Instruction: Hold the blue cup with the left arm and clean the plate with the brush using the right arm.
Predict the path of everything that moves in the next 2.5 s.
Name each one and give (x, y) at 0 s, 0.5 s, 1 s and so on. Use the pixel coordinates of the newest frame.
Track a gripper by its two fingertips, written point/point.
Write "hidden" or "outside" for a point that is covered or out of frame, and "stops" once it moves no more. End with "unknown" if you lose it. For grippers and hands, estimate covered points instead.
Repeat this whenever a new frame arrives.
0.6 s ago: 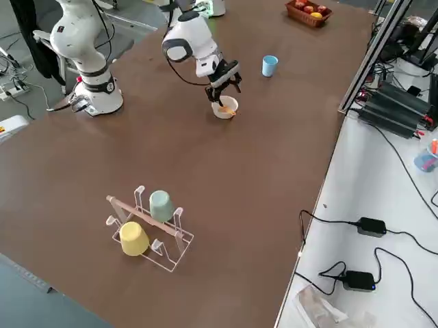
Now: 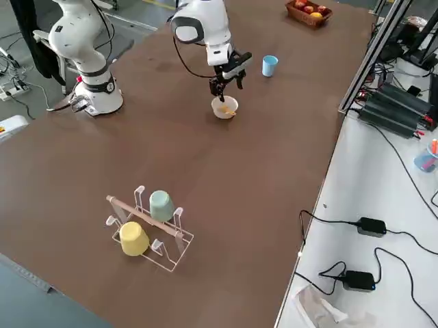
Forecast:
black two-finger gripper: (223, 101)/(241, 89) (220, 89)/(238, 76) (217, 77)/(235, 63) (214, 65)/(231, 51) (211, 58)/(230, 44) (208, 51)/(228, 37)

